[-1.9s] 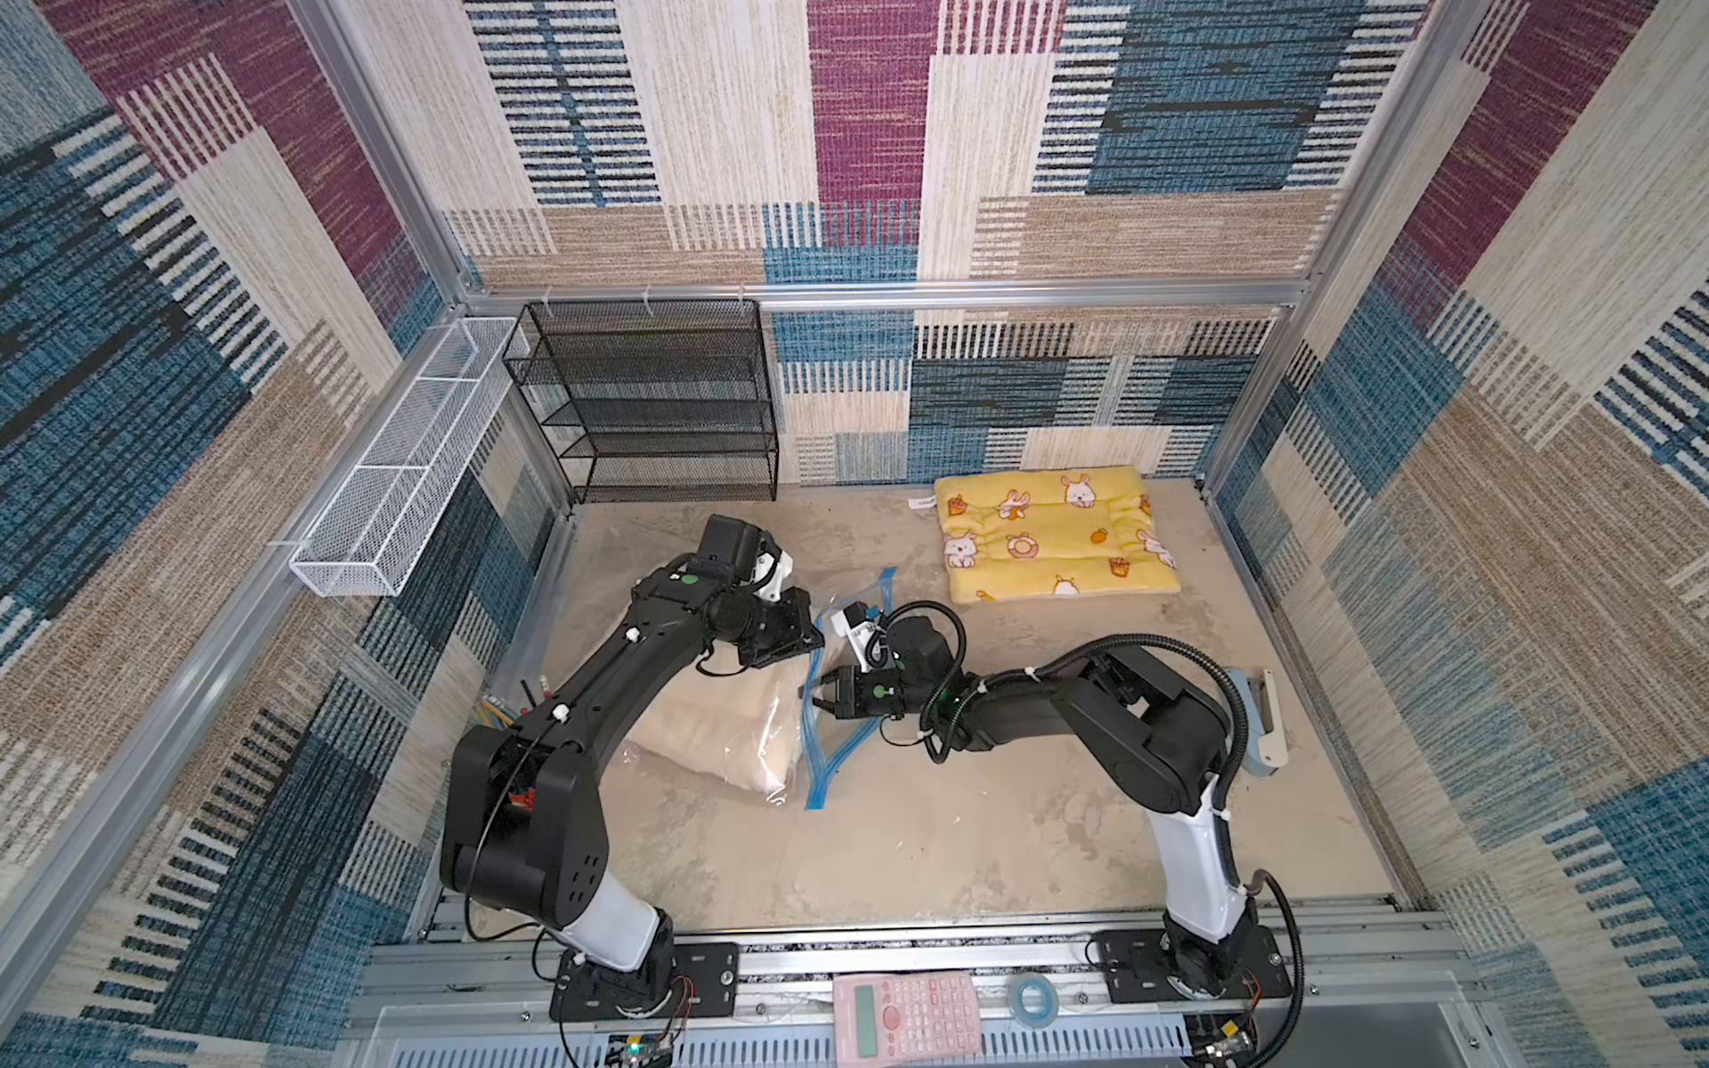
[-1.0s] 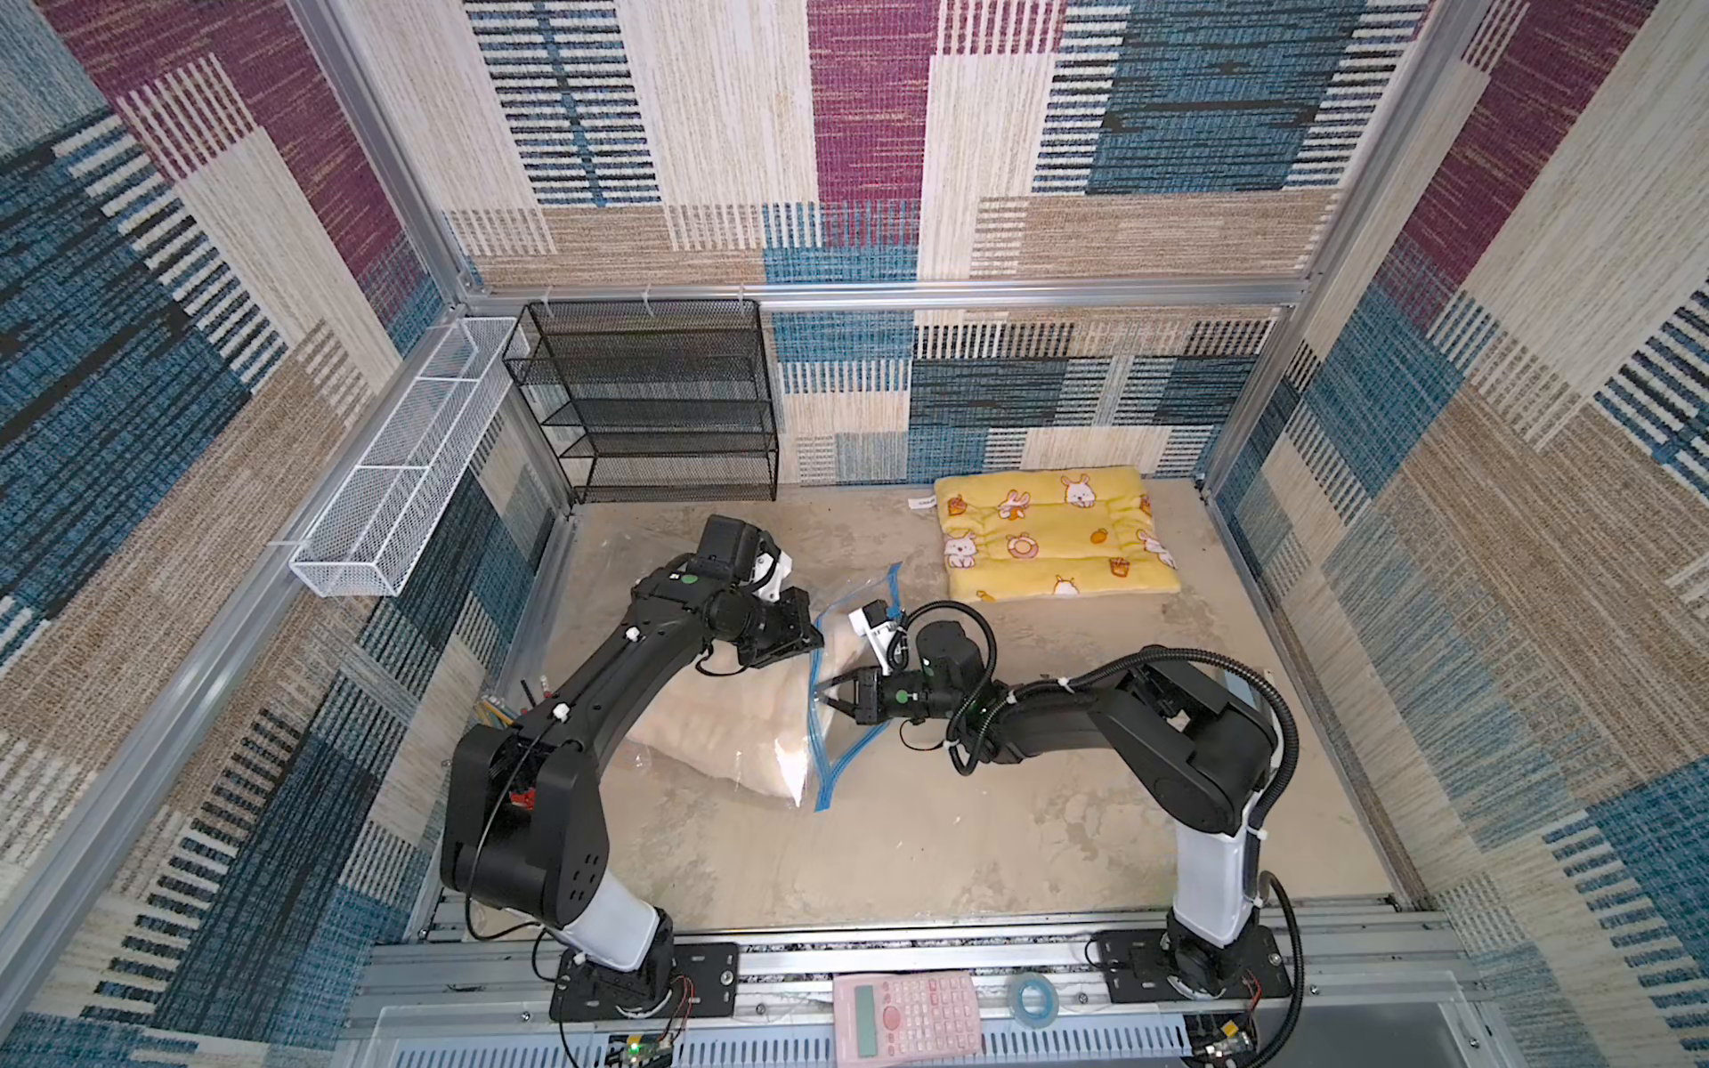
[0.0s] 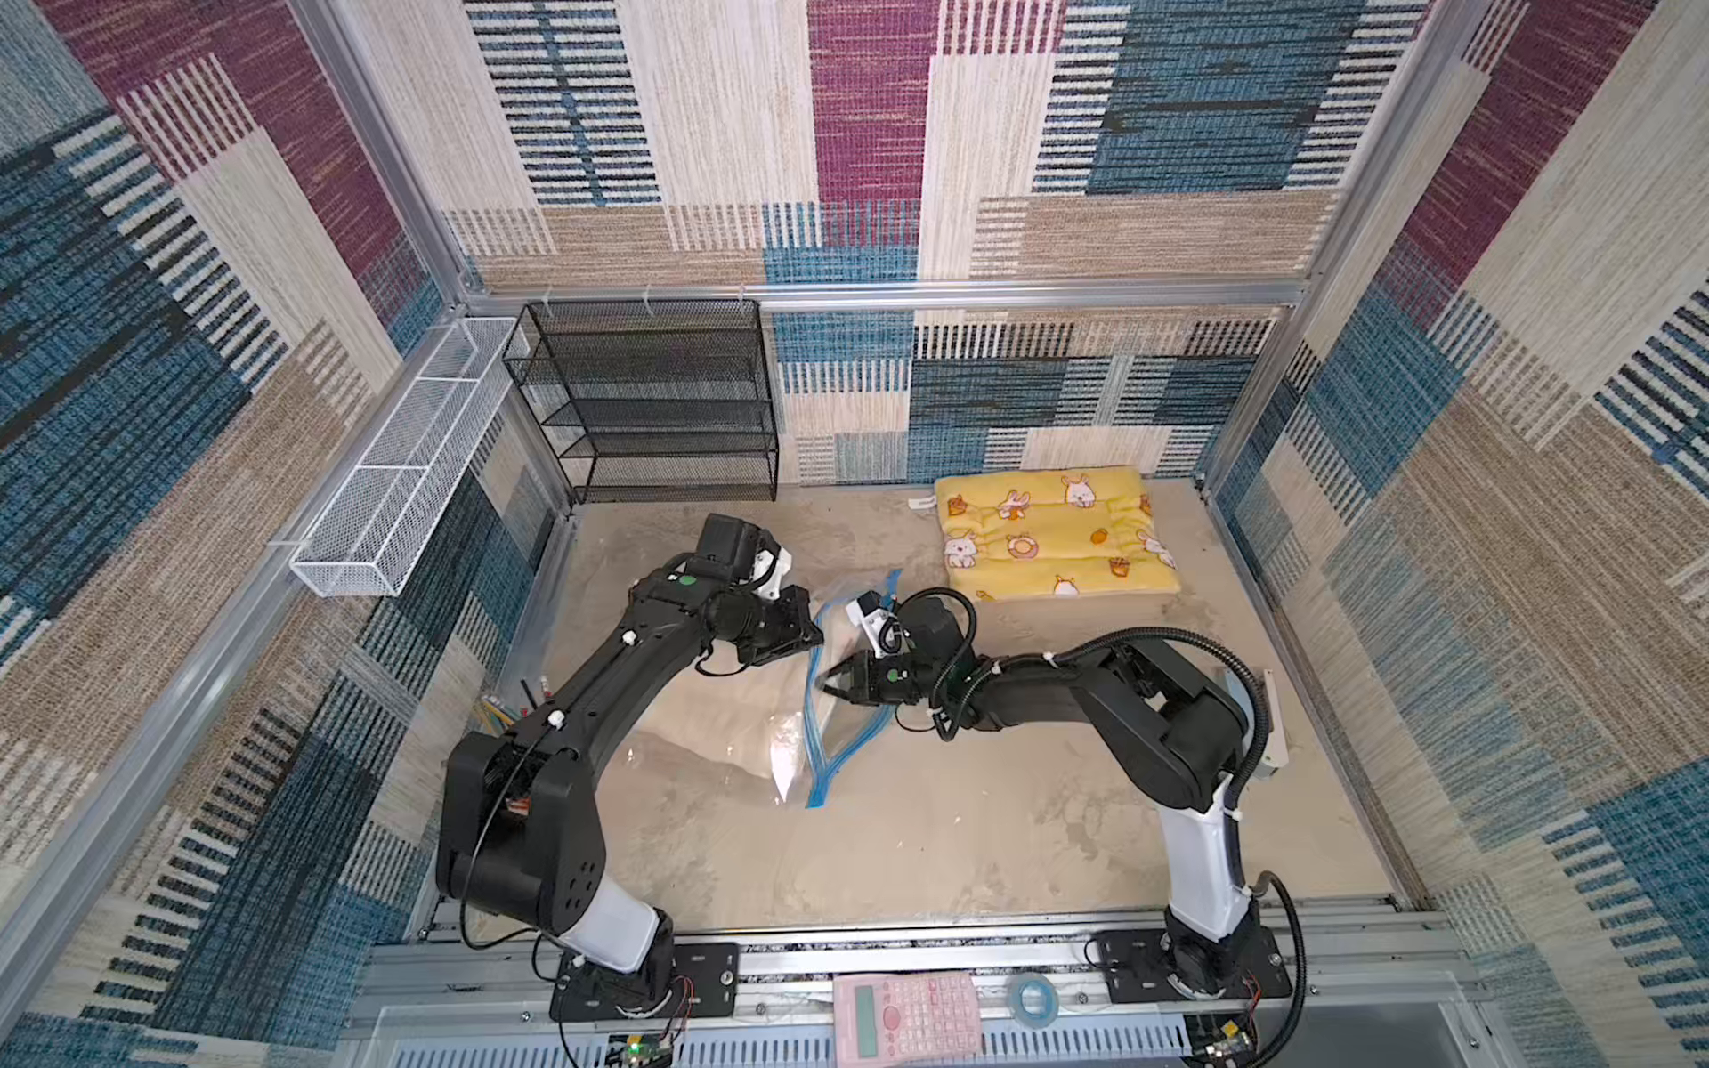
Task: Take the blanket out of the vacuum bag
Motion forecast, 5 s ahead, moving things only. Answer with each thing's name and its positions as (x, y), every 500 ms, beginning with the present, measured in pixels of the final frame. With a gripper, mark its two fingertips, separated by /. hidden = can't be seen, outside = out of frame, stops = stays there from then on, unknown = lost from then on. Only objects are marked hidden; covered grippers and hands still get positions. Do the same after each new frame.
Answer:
cream bear-print blanket: (740, 686) (744, 685) (750, 680) (757, 676) (765, 671) (773, 666) (778, 664) (780, 664) (777, 668) (799, 660) (804, 664)
clear vacuum bag with blue zipper: (745, 684) (746, 682) (751, 679) (757, 676) (763, 673) (768, 671) (773, 670) (775, 668) (773, 669) (787, 665) (788, 666)
robot's right gripper: (817, 682)/(819, 682) (824, 680)/(825, 680) (838, 668)/(840, 668) (841, 666)/(843, 667) (846, 650)/(848, 650) (862, 637)/(864, 637) (872, 625)/(874, 625) (867, 639)/(869, 639) (844, 637)/(846, 637) (890, 611)/(892, 612) (887, 627)/(889, 627)

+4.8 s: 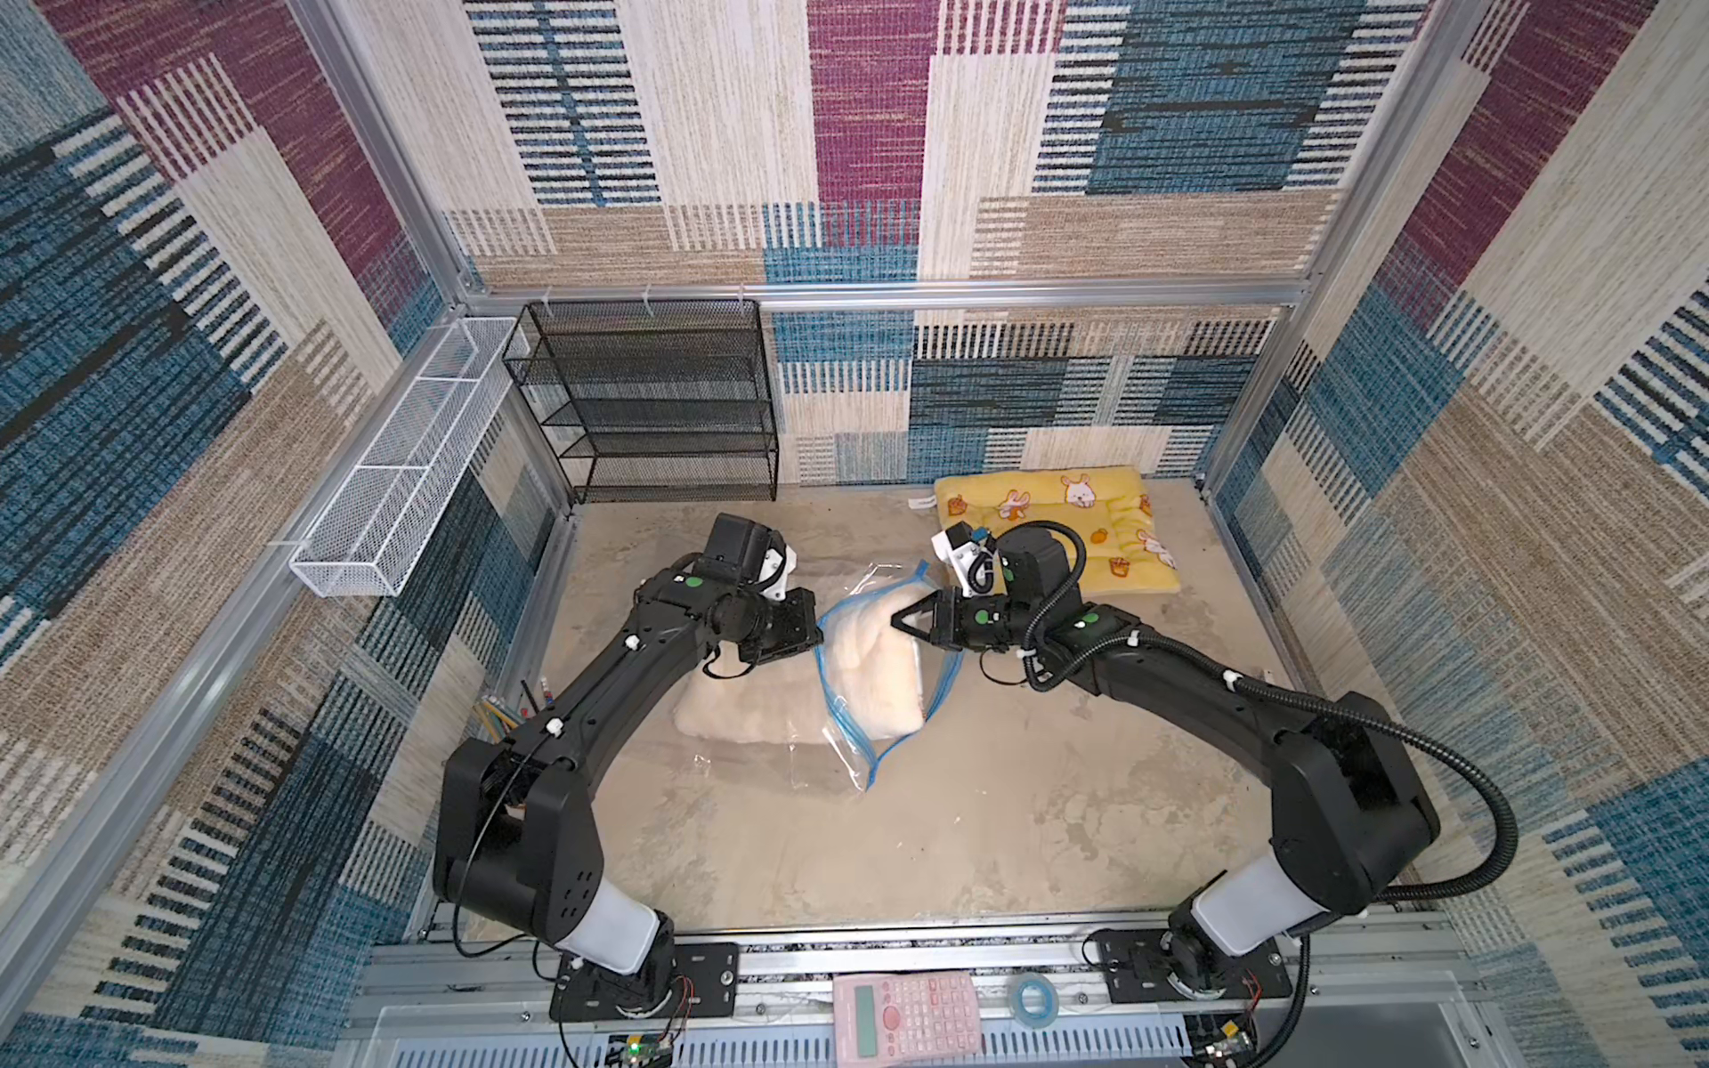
cream bear-print blanket: (806, 662) (798, 669) (821, 663) (848, 662) (868, 660) (880, 659) (890, 659) (880, 669) (872, 679) (877, 685) (889, 683)
clear vacuum bag with blue zipper: (790, 665) (784, 669) (789, 670) (793, 668) (793, 667) (793, 667) (793, 667) (772, 670) (752, 675) stops
robot's left gripper: (820, 638)/(821, 638) (819, 642)/(820, 642) (819, 640)/(821, 640) (819, 641)/(821, 640) (819, 641)/(821, 640) (819, 641)/(821, 640) (819, 641)/(821, 641) (802, 637)/(804, 636) (775, 631)/(777, 630) stops
robot's right gripper: (893, 620)/(895, 620) (854, 643)/(856, 643) (901, 615)/(903, 615) (930, 603)/(932, 603) (946, 603)/(948, 603) (954, 599)/(956, 599) (966, 594)/(968, 594) (967, 615)/(969, 614) (964, 649)/(966, 648) (977, 668)/(979, 668) (1001, 679)/(1004, 679)

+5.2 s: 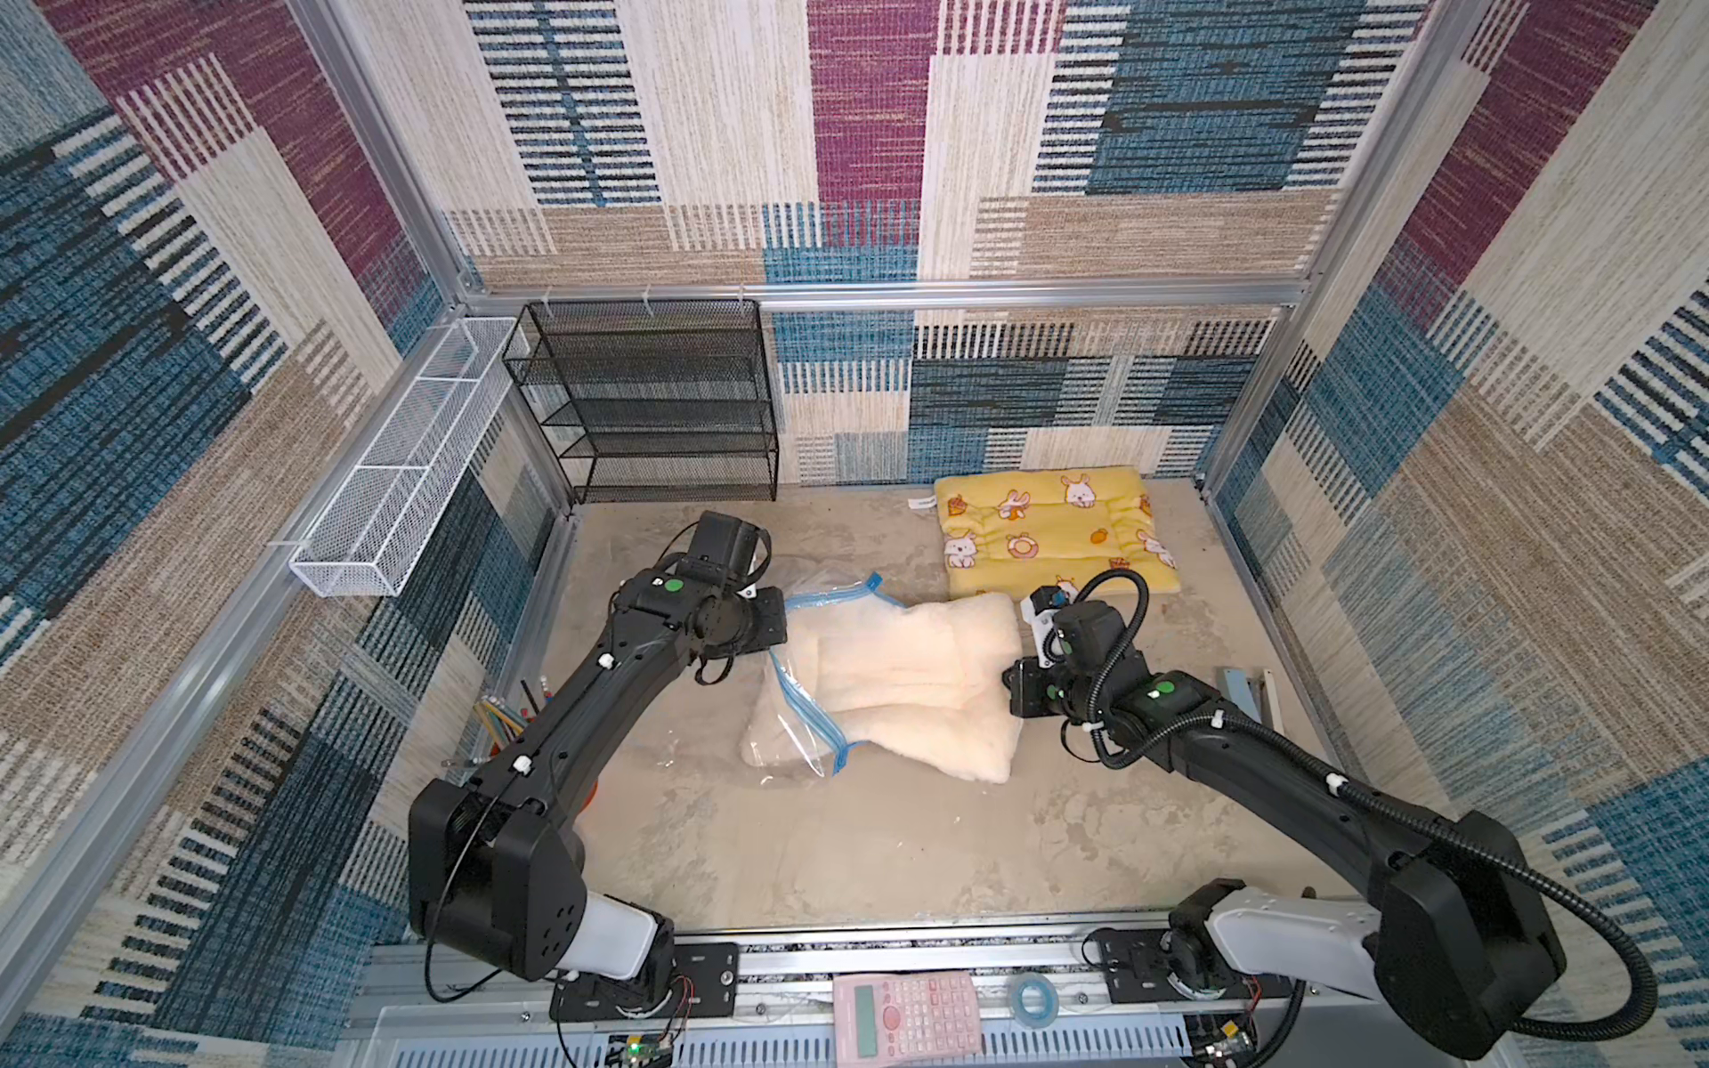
cream bear-print blanket: (894, 681) (903, 670) (896, 655) (887, 637) (887, 622) (895, 622) (909, 621) (923, 623) (941, 627) (966, 629) (993, 635)
robot's right gripper: (1005, 677)/(1009, 677) (1014, 661)/(1017, 661) (984, 636)/(987, 635) (937, 576)/(939, 575) (928, 556)/(930, 555) (938, 555)/(939, 554) (970, 549)/(972, 548) (994, 543)/(996, 542) (1024, 551)/(1027, 550) (1061, 551)/(1064, 551) (1095, 557)/(1099, 557)

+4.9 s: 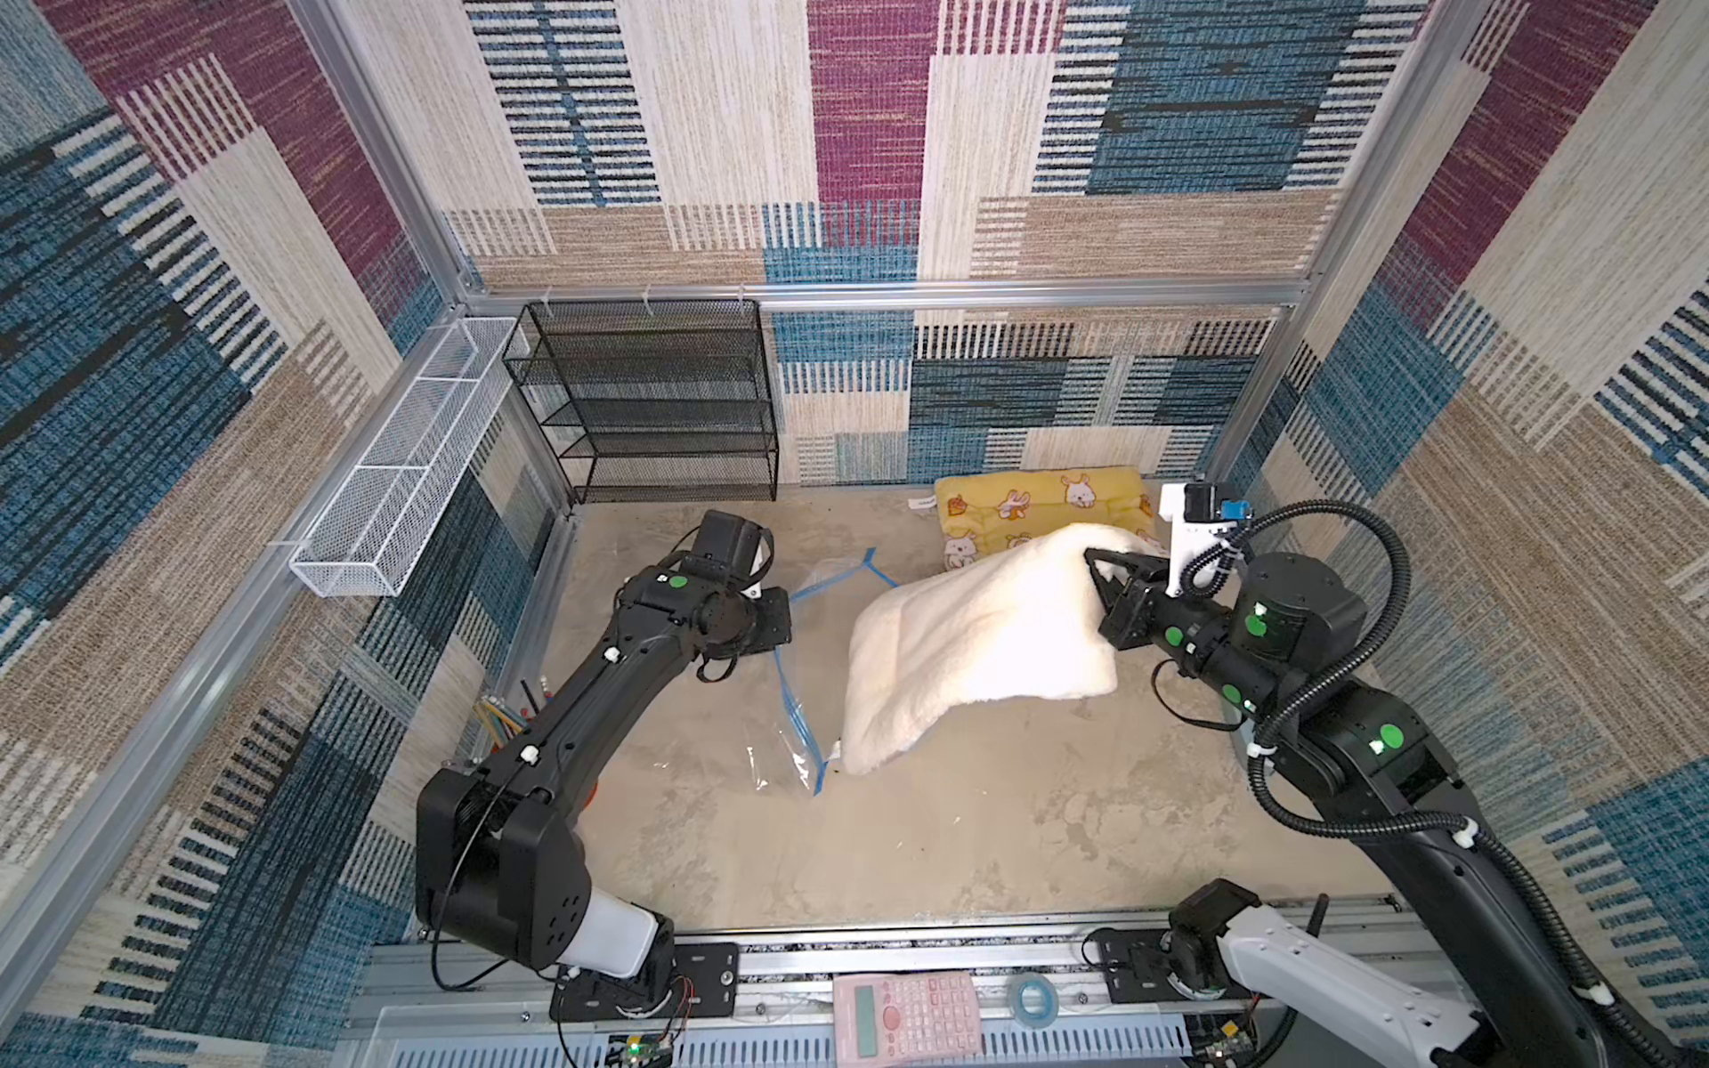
cream bear-print blanket: (985, 633) (1012, 641) (1132, 590) (1111, 625) (1154, 601) (1068, 667) (1009, 635) (1068, 590) (1116, 654) (977, 686) (967, 686)
robot's right gripper: (1086, 552)/(1090, 552) (1118, 557)/(1122, 557) (1154, 554)/(1158, 554) (1169, 558)/(1174, 558) (1204, 558)/(1210, 558) (1003, 634)/(1007, 632) (954, 608)/(957, 606) (1151, 544)/(1156, 543) (1109, 605)/(1113, 604) (905, 691)/(907, 689) (868, 698)/(885, 681)

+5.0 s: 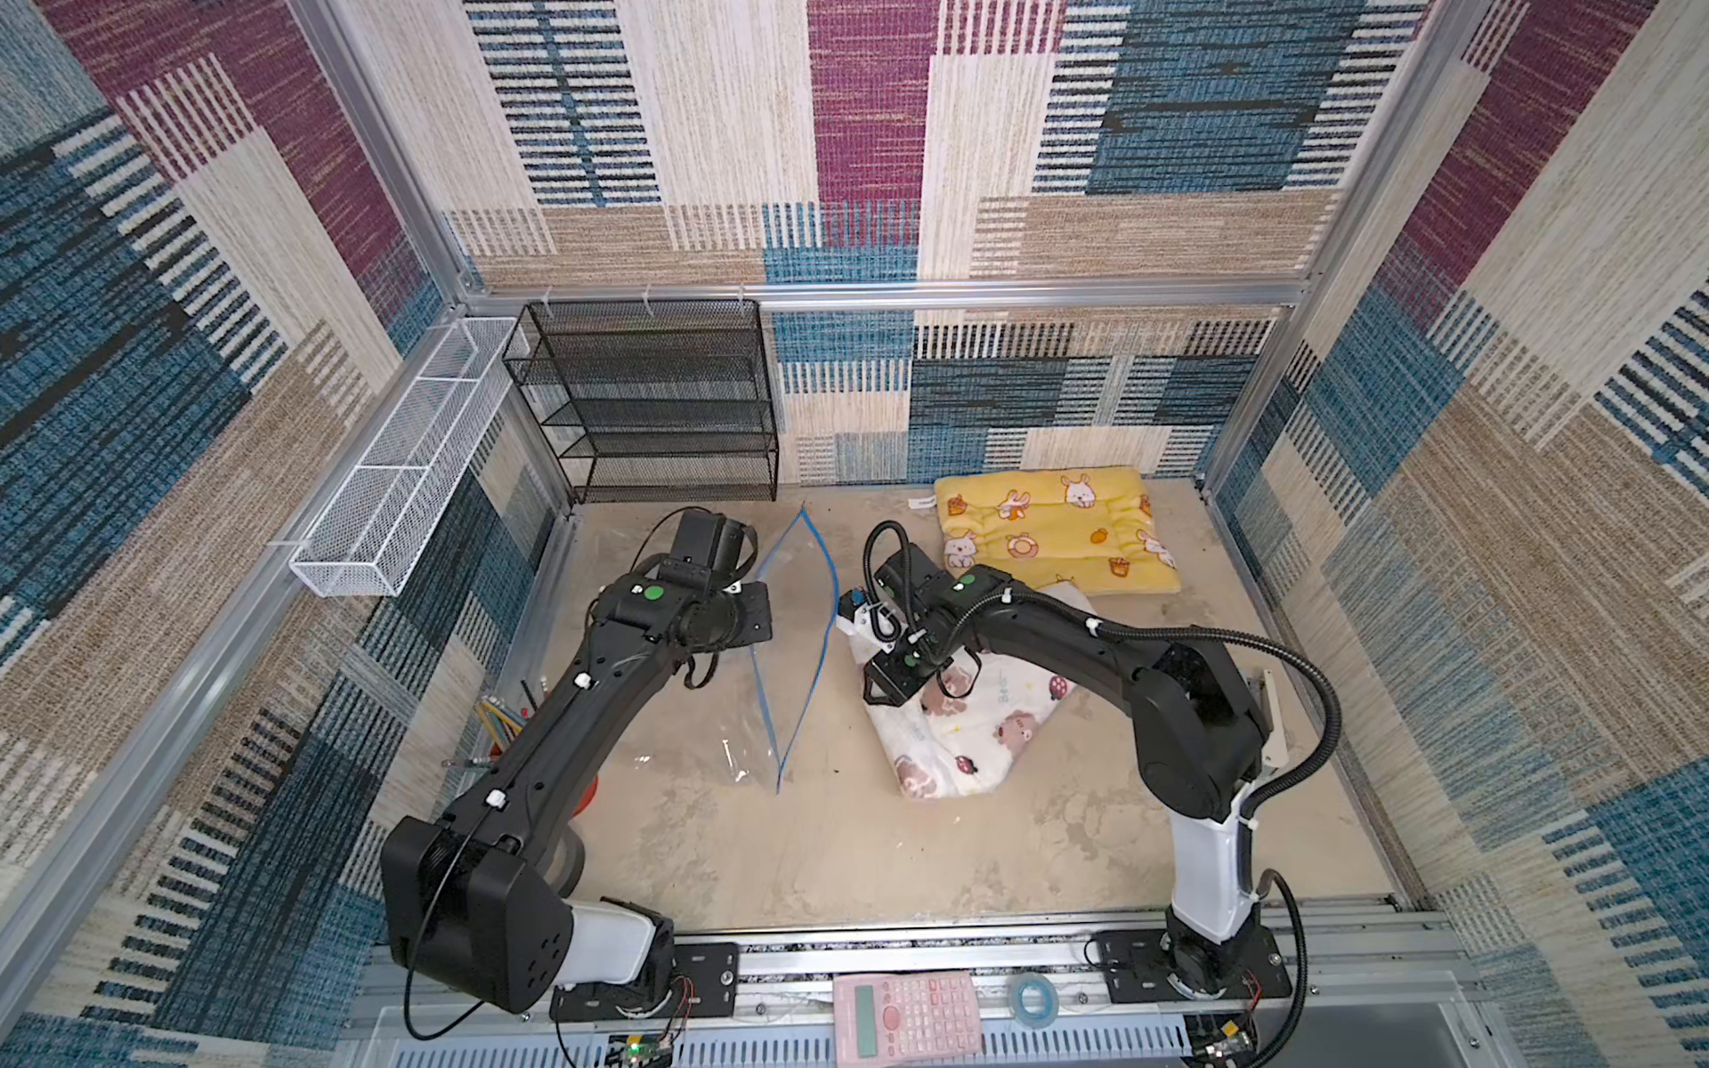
cream bear-print blanket: (967, 686) (967, 689) (967, 689) (967, 689) (991, 683) (995, 710) stops
clear vacuum bag with blue zipper: (726, 649) (726, 649) (726, 649) (726, 649) (727, 649) (734, 657) (752, 662) (717, 660) (697, 655) (681, 648) (725, 656)
robot's left gripper: (748, 619)/(750, 619) (748, 619)/(750, 619) (748, 620)/(750, 620) (749, 620)/(751, 620) (748, 619)/(750, 618) (751, 622)/(753, 622) (778, 626)/(786, 624) (667, 663)/(738, 655) (655, 642)/(719, 643) stops
robot's right gripper: (868, 698)/(885, 681) (1057, 602)/(1101, 604) (1077, 610)/(1123, 620) (1061, 623)/(1101, 634) (1062, 596)/(1065, 597) (1093, 673)/(1117, 683) (1101, 648)/(1157, 666) (1123, 665)/(1196, 676) (1110, 628)/(1182, 637) stops

